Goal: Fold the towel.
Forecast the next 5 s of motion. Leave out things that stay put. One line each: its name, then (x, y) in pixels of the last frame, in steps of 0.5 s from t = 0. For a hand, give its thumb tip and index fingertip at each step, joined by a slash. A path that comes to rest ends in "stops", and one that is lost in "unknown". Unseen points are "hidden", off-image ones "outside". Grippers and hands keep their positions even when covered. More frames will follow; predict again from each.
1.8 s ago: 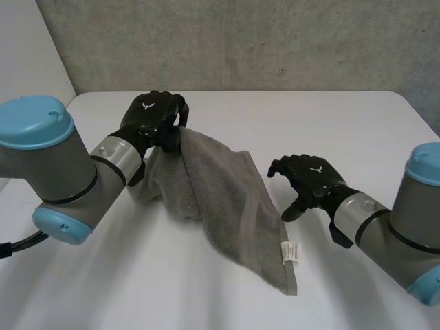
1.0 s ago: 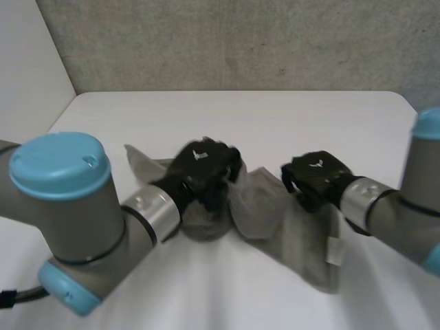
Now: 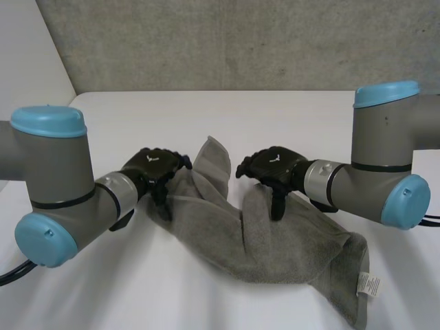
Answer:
gray towel: (265, 230) (247, 203) (230, 175) (212, 147) (212, 162) (213, 165) (215, 164) (222, 158) (240, 138) (230, 128) (220, 118)
left hand: (168, 219)/(190, 168) (159, 200)/(177, 160) (151, 181)/(165, 152) (143, 162)/(152, 144) (125, 196)/(136, 176) (122, 197)/(133, 177) (125, 200)/(134, 179) (124, 195)/(133, 174) (111, 159)/(122, 136) (115, 138)/(126, 119) (120, 116)/(129, 101)
right hand: (276, 218)/(238, 176) (282, 199)/(249, 163) (288, 180)/(260, 150) (294, 161)/(271, 137) (303, 209)/(278, 184) (324, 206)/(303, 182) (343, 186)/(325, 164) (363, 157)/(348, 136) (386, 112)/(371, 89) (367, 106)/(351, 83) (348, 99)/(331, 77)

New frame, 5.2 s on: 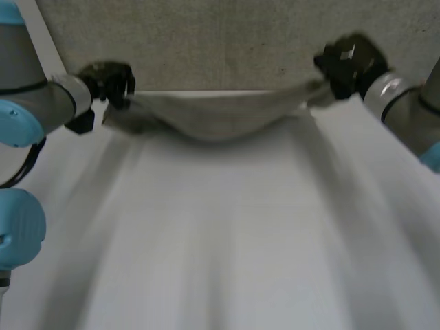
gray towel: (217, 114) (220, 126) (224, 137) (225, 143) (225, 142) (224, 139) (227, 148) (233, 171) (237, 187) (235, 175) (239, 180)
left hand: (122, 107)/(131, 94) (121, 120)/(129, 106) (121, 133)/(128, 118) (123, 139)/(129, 124) (119, 139)/(125, 123) (100, 137)/(107, 120) (101, 172)/(109, 154) (107, 177)/(119, 156) (114, 177)/(128, 154) (126, 162)/(137, 134) (133, 171)/(150, 114)
right hand: (340, 97)/(323, 74) (341, 123)/(321, 99) (343, 149)/(319, 124) (343, 161)/(318, 135) (342, 163)/(316, 137) (344, 161)/(318, 135) (355, 157)/(329, 132) (356, 169)/(329, 148) (352, 173)/(326, 156) (332, 153)/(312, 127) (350, 163)/(323, 118)

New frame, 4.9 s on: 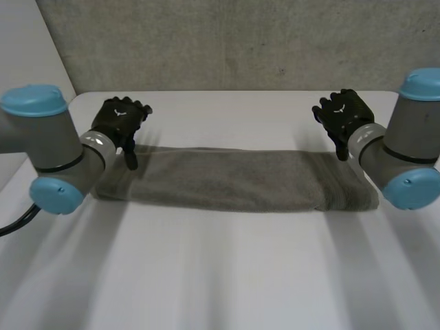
gray towel: (235, 179) (254, 182) (273, 184) (266, 185) (253, 186) (239, 187) (241, 187) (244, 188) (236, 190) (226, 193) (220, 195)
left hand: (133, 168)/(150, 111) (133, 182)/(151, 123) (134, 197)/(152, 134) (138, 198)/(156, 134) (142, 197)/(161, 131) (147, 195)/(166, 128) (150, 197)/(169, 129) (152, 198)/(172, 131) (168, 201)/(186, 135) (187, 203)/(202, 141) (198, 204)/(212, 144)
right hand: (342, 159)/(316, 112) (380, 177)/(355, 140) (417, 196)/(394, 168) (394, 205)/(370, 176) (357, 213)/(331, 179) (319, 220)/(291, 182) (323, 216)/(297, 183) (327, 212)/(303, 183) (303, 208)/(278, 172) (272, 205)/(245, 157) (253, 203)/(225, 148)

